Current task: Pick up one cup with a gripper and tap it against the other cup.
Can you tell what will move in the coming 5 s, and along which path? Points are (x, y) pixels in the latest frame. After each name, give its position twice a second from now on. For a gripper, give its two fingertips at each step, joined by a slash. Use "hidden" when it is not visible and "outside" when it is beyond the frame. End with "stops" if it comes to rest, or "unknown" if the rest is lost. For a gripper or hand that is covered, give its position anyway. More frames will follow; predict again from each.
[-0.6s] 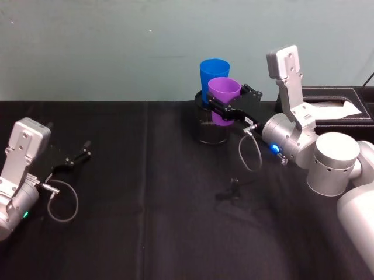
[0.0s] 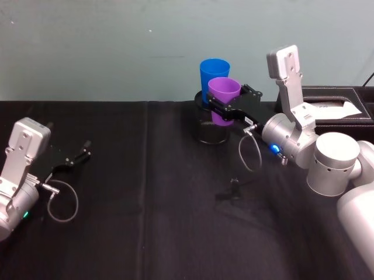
purple cup: (224, 100) (224, 100) (224, 100) (224, 100) (224, 100) (224, 100) (224, 100) (224, 100) (223, 103) (220, 123) (220, 160)
robot's right gripper: (209, 95)/(230, 86) (209, 95)/(230, 86) (209, 95)/(230, 86) (209, 95)/(230, 86) (209, 95)/(230, 86) (209, 95)/(230, 86) (209, 95)/(230, 86) (209, 95)/(230, 86) (209, 96)/(230, 86) (204, 120)/(226, 109) (204, 157)/(226, 144)

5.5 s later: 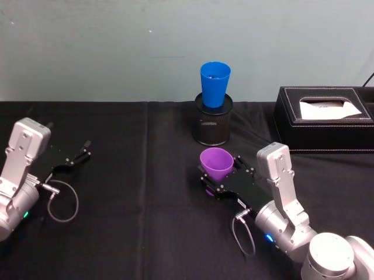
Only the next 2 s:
robot's right gripper: (201, 168)/(223, 155) (200, 161)/(232, 143) (235, 128)/(271, 116) (258, 134)/(294, 125) (258, 133)/(295, 123)

